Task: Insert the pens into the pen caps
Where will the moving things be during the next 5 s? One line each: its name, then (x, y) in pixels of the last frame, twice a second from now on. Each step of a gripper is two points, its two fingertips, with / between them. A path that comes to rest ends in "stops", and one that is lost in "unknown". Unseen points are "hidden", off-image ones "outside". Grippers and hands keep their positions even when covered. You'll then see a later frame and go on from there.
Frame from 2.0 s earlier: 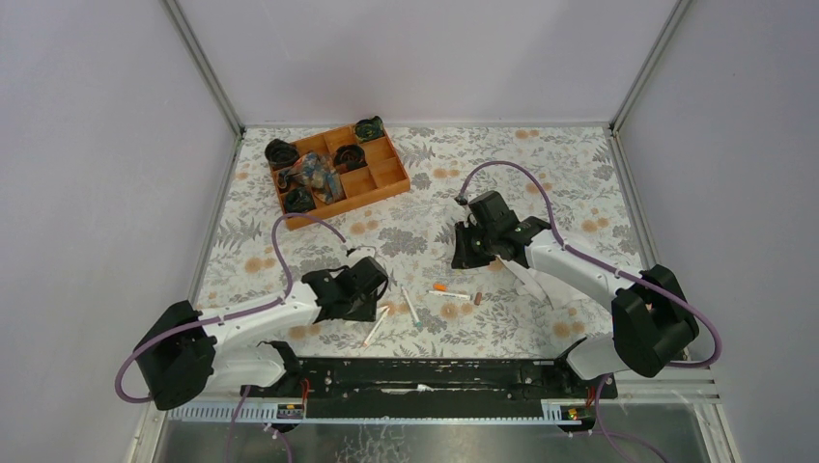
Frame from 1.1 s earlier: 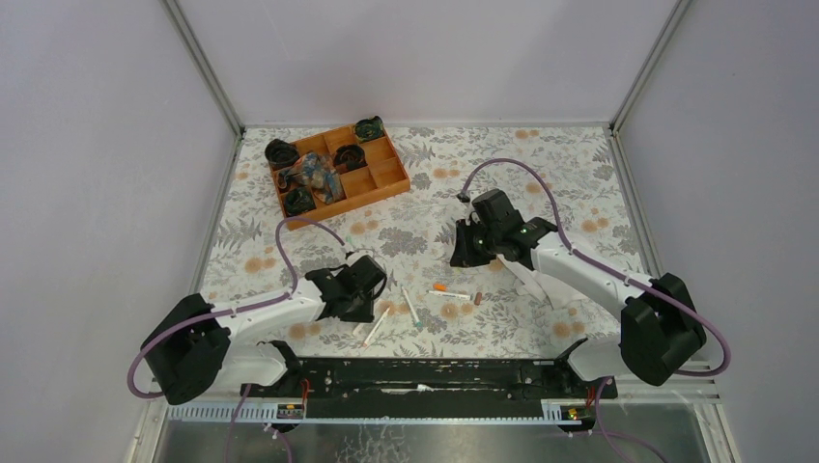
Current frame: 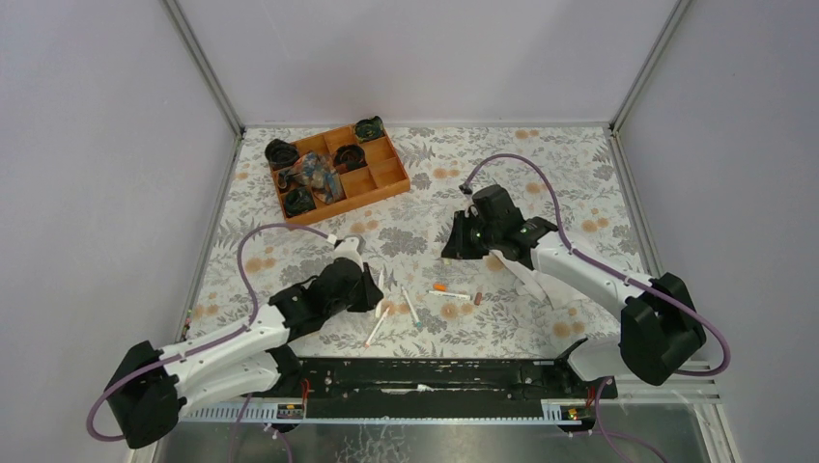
white pen with yellow tip: (380, 293) (404, 290) (414, 295) (416, 292) stops
pale yellow pen cap: (443, 258) (434, 248) (431, 247) (426, 248) (423, 253) (422, 257) stops
robot's left gripper: (379, 294)/(381, 294) (405, 290)/(407, 291) (416, 296)/(418, 297) (417, 292)/(419, 292) stops
robot's right gripper: (444, 253)/(447, 253) (435, 243)/(438, 243) (433, 242)/(435, 242) (428, 243)/(430, 243) (424, 247)/(426, 247) (421, 252)/(423, 252) stops

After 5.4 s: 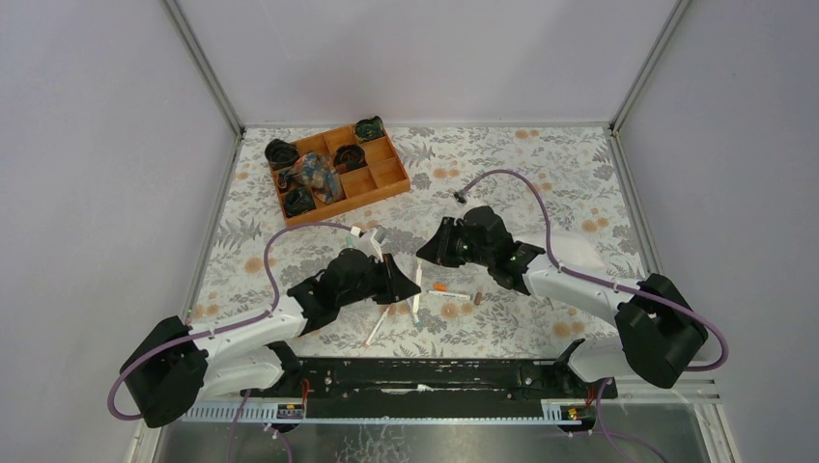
robot's right gripper: (419, 253)/(421, 253) (418, 253)/(421, 254) (417, 260)/(419, 260) (416, 262)/(418, 262) (411, 271)/(429, 268) (409, 260)/(423, 256) (407, 264)/(416, 260) stops

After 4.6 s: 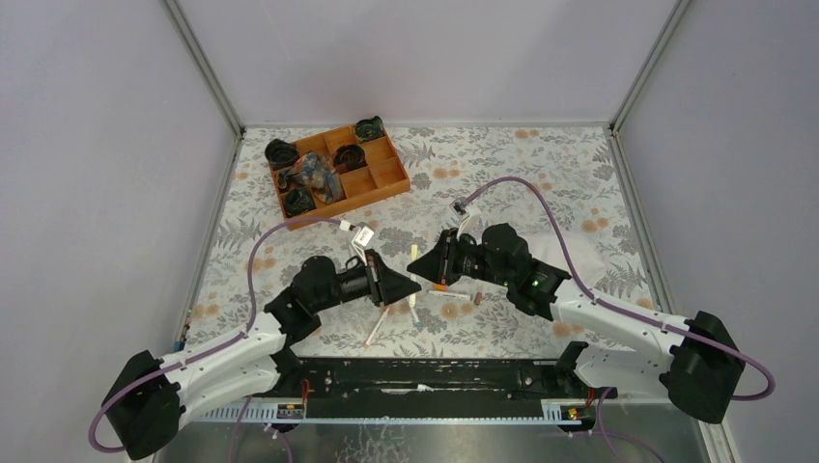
white pen with yellow tip: (412, 281) (411, 277) (408, 276) (409, 287) (409, 288) (409, 289) (409, 289) (410, 291) (411, 295) (413, 301) (413, 307)
pale yellow pen cap: (413, 253) (412, 248) (408, 247) (412, 259) (413, 260) (413, 261) (413, 261) (414, 264) (419, 268) (421, 274) (421, 278)
robot's left gripper: (419, 282)/(421, 283) (419, 279)/(419, 280) (417, 280)/(417, 281) (417, 291)/(418, 292) (417, 293)/(418, 294) (417, 295)/(418, 296) (417, 295)/(418, 296) (415, 294)/(416, 295) (417, 298)/(418, 299) (419, 303)/(420, 304) (419, 308)/(420, 309)
robot's right gripper: (409, 266)/(410, 265) (404, 271)/(418, 264) (407, 271)/(424, 258) (399, 252)/(414, 241) (403, 251)/(410, 246) (403, 254)/(412, 248) (405, 254)/(407, 252) (408, 257)/(409, 256) (413, 262)/(414, 261) (415, 269)/(417, 268) (414, 275)/(415, 274)

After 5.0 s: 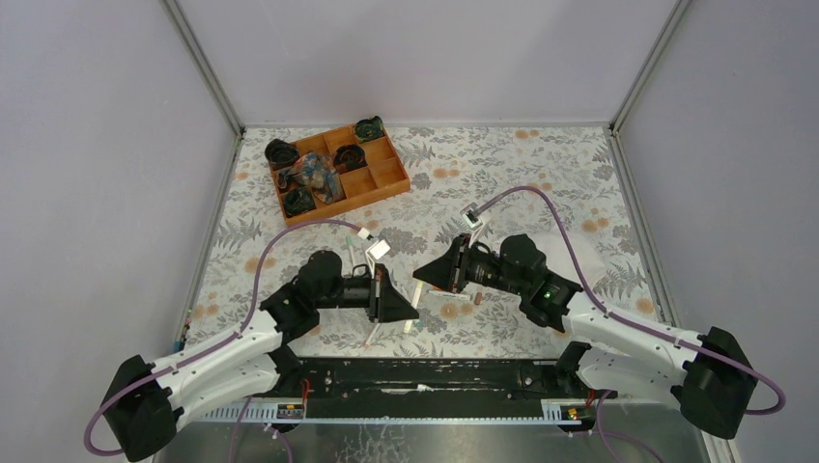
white pen with yellow tip: (413, 307) (411, 311) (407, 312) (403, 311) (403, 310) (382, 280) (374, 284) stops
pale yellow pen cap: (421, 279) (420, 283) (416, 284) (412, 283) (412, 283) (382, 252) (375, 260) stops
robot's left gripper: (419, 309)/(420, 309) (418, 311)/(418, 311) (414, 312)/(414, 313) (411, 311)/(411, 312) (409, 311)/(410, 312) (387, 280)/(389, 280) (376, 287)/(377, 287) (372, 287)/(377, 286) (365, 280)/(387, 280) (374, 324)/(394, 325) (368, 332)/(387, 333)
robot's right gripper: (414, 276)/(415, 275) (412, 277)/(413, 276) (408, 279)/(409, 278) (404, 279)/(405, 278) (404, 279)/(405, 278) (423, 283)/(445, 270) (464, 284)/(498, 276) (469, 275)/(503, 272) stops

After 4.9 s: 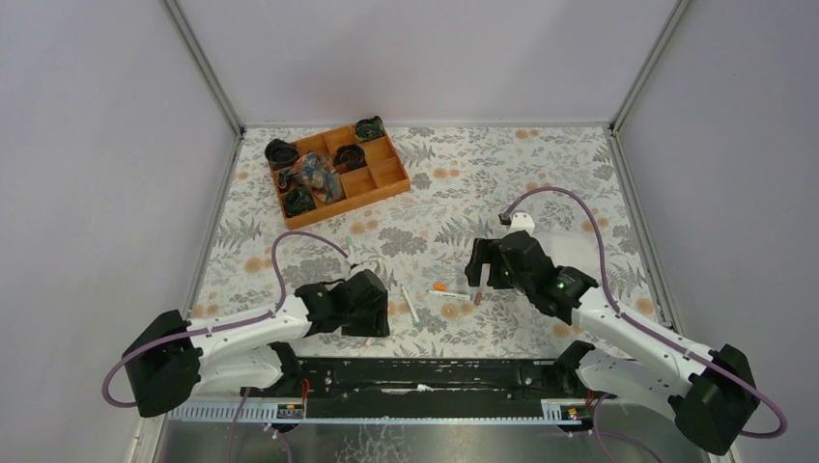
white pen with brown tip: (376, 326) (376, 326) (376, 325) (384, 314) (400, 297) (410, 301) (414, 304) (414, 304) (413, 304) (374, 260) (360, 248)
robot's left gripper: (369, 332)/(388, 332) (372, 330)/(381, 331) (376, 328)/(377, 328) (383, 317)/(384, 317) (399, 302)/(400, 302) (410, 307)/(411, 307) (414, 306)/(415, 307) (414, 305)/(423, 309) (419, 307)/(420, 307) (381, 264)/(383, 264) (366, 246)/(368, 246)
robot's right gripper: (467, 269)/(500, 268) (468, 273)/(499, 273) (463, 267)/(495, 267) (464, 261)/(495, 261) (432, 262)/(454, 261) (415, 275)/(430, 275) (416, 281)/(419, 281) (415, 279)/(415, 279) (415, 279)/(421, 278) (463, 280)/(483, 282) (479, 289)/(500, 292)

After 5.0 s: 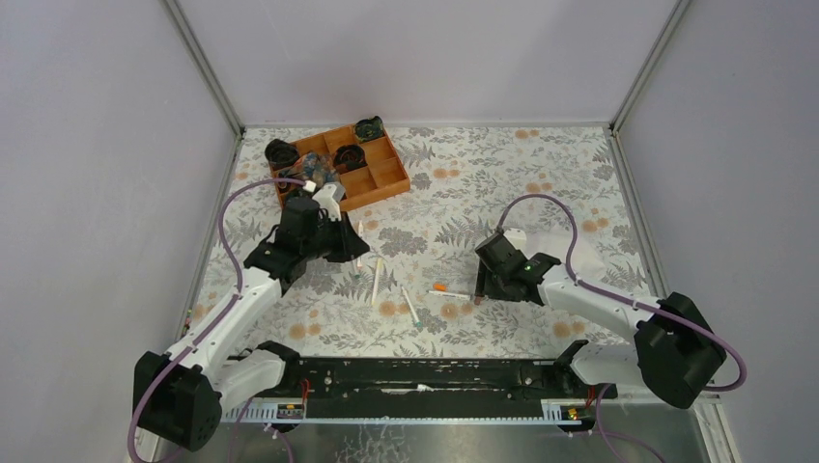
white pen with brown tip: (360, 247) (360, 243) (357, 242) (357, 242) (359, 243) (378, 254) (397, 272) (409, 283) (409, 280) stops
brown pen cap: (477, 298) (477, 298) (477, 298) (478, 298) (479, 295) (469, 274) (443, 255) (424, 242) (421, 245) (417, 248) (414, 250)
robot's left gripper: (366, 246)/(367, 246) (365, 242)/(367, 242) (364, 241)/(366, 241) (365, 242)/(367, 242) (361, 240)/(363, 240) (392, 259)/(394, 259) (419, 288)/(419, 289) (417, 288)/(418, 289) (417, 285)/(418, 286) stops
robot's right gripper: (480, 289)/(499, 292) (478, 287)/(494, 289) (478, 291)/(491, 293) (477, 294)/(485, 295) (480, 288)/(483, 289) (467, 265)/(470, 265) (435, 231)/(437, 232) (424, 233)/(426, 233) (420, 237)/(423, 237) (418, 240)/(420, 240) (413, 242)/(416, 243)

